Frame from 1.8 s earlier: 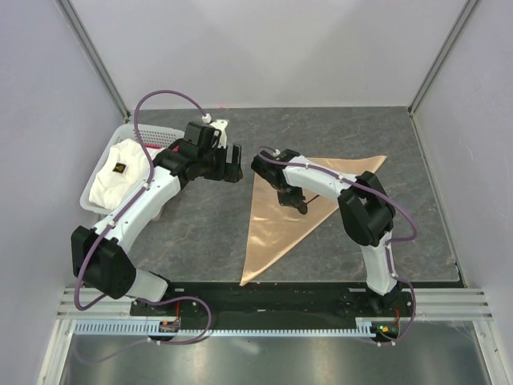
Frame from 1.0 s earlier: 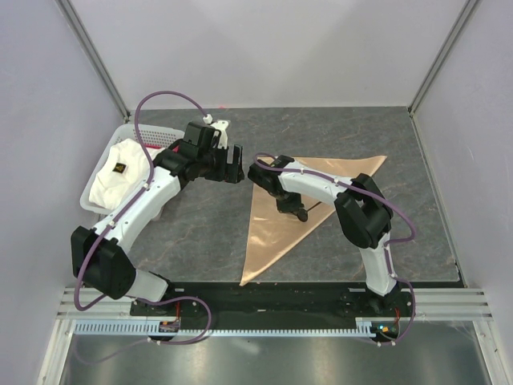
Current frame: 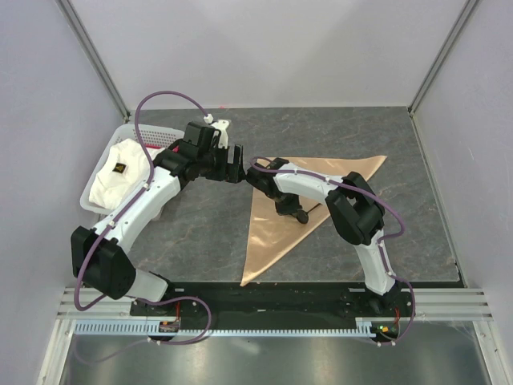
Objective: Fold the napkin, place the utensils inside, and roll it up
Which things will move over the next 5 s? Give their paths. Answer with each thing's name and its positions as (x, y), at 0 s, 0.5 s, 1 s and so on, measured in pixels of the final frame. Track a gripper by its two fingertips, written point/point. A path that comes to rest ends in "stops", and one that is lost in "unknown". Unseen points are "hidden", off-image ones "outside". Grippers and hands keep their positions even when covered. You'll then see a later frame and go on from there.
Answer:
robot's left gripper: (221, 173)/(245, 176) (221, 173)/(245, 176) (221, 173)/(246, 177) (223, 169)/(247, 173) (229, 149)/(253, 152) (230, 156)/(254, 160) (231, 156)/(254, 159) (231, 155)/(254, 159) (232, 156)/(255, 160) stops
robot's right gripper: (298, 216)/(298, 216) (290, 214)/(300, 213) (301, 184)/(318, 186) (361, 166)/(374, 175) (384, 163)/(393, 173) (388, 161)/(394, 170) (386, 158)/(390, 166) (385, 156)/(389, 163) (386, 159)/(387, 161) stops

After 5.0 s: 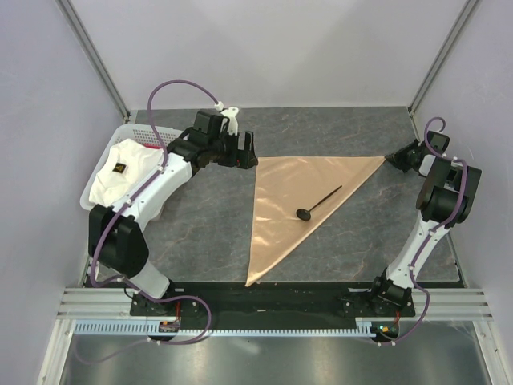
robot's left gripper: (234, 159)/(257, 162) (235, 159)/(257, 163) (236, 160)/(258, 164) (237, 161)/(259, 164) (235, 157)/(258, 161) (230, 168)/(252, 172) stops
robot's right gripper: (387, 158)/(387, 158) (387, 158)/(387, 158) (382, 139)/(382, 139) (358, 143)/(358, 143) (337, 162)/(337, 162) (317, 175)/(317, 175) (311, 188)/(311, 188) (310, 200)/(310, 200) (305, 207)/(305, 207) (307, 213)/(307, 213) (303, 214)/(315, 213)

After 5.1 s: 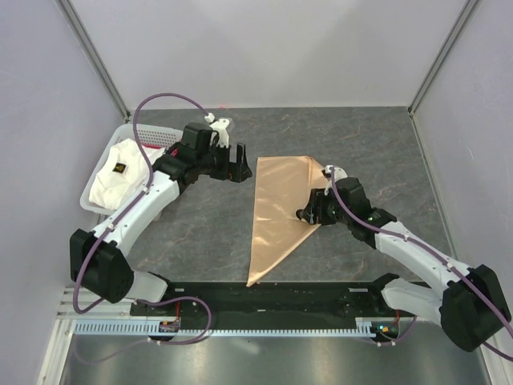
robot's left gripper: (228, 169)/(251, 174) (205, 181)/(230, 184) (198, 181)/(224, 182) (200, 182)/(225, 184) (202, 184)/(227, 185) stops
robot's right gripper: (301, 215)/(313, 213) (257, 258)/(268, 246) (241, 292)/(249, 277) (244, 292)/(252, 278) (243, 289)/(250, 275) (245, 287)/(252, 275) (248, 286)/(253, 277) (252, 280)/(252, 280) (251, 270)/(251, 270) (257, 237)/(257, 237) (258, 240)/(258, 240)

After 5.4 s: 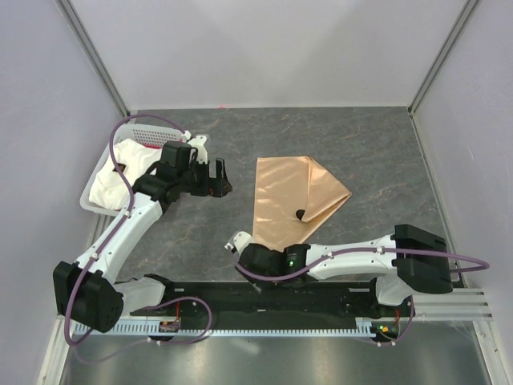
robot's left gripper: (207, 186)/(231, 188) (207, 186)/(231, 188) (207, 186)/(231, 188) (207, 186)/(231, 188) (208, 186)/(231, 188) (208, 186)/(232, 189) (209, 187)/(232, 189) (213, 189)/(236, 190) (223, 215)/(243, 211) (226, 225)/(245, 218) (226, 221)/(245, 213)
robot's right gripper: (250, 280)/(257, 272) (249, 286)/(259, 268) (245, 293)/(252, 272) (248, 287)/(252, 273) (253, 283)/(255, 274) (252, 277)/(252, 277) (256, 244)/(256, 244) (259, 243)/(259, 243) (262, 255)/(262, 255) (253, 264)/(253, 264) (239, 263)/(239, 263)

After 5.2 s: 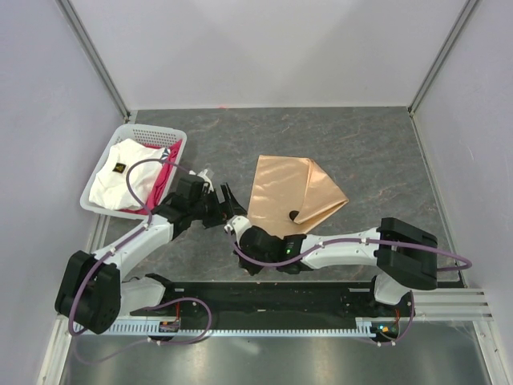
peach satin napkin: (289, 204) (289, 203) (290, 202) (292, 199) (295, 195) (298, 193) stops
robot's left gripper: (226, 220)/(245, 212) (220, 210)/(240, 201) (217, 226)/(236, 218) (219, 228)/(238, 220) (225, 218)/(243, 210) (227, 219)/(245, 210) (228, 218)/(246, 210) (229, 218)/(247, 210) (229, 218)/(247, 210) (229, 219)/(247, 210) (234, 215)/(251, 206)
robot's right gripper: (241, 264)/(241, 264) (246, 257)/(246, 257) (256, 246)/(256, 246) (274, 224)/(274, 224) (302, 197)/(302, 197) (321, 187)/(321, 187) (332, 184)/(332, 184) (336, 186)/(336, 186) (340, 188)/(342, 189) (336, 189)/(355, 191) (341, 195)/(354, 199)

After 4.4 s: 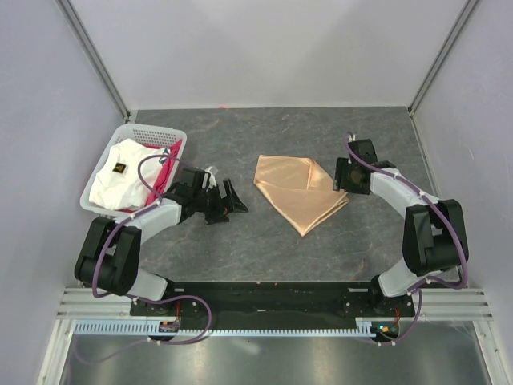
peach satin napkin: (300, 192) (300, 192) (300, 192) (299, 192) (296, 192) (295, 191) (290, 195) (285, 196) stops
robot's left gripper: (229, 219)/(247, 210) (233, 216)/(250, 207) (244, 207)/(261, 198) (247, 201)/(263, 191) (247, 200)/(263, 190) (247, 196)/(263, 187) (242, 196)/(257, 186) (239, 197)/(255, 187) (240, 198)/(255, 190) (245, 194)/(253, 190) (242, 190)/(257, 184)
robot's right gripper: (337, 188)/(354, 191) (341, 193)/(356, 196) (340, 203)/(349, 205) (341, 204)/(346, 206) (336, 199)/(341, 201) (338, 198)/(338, 198) (331, 213)/(331, 213) (318, 211)/(336, 219) (320, 194)/(335, 197) (317, 197)/(324, 199) (321, 204)/(321, 204)

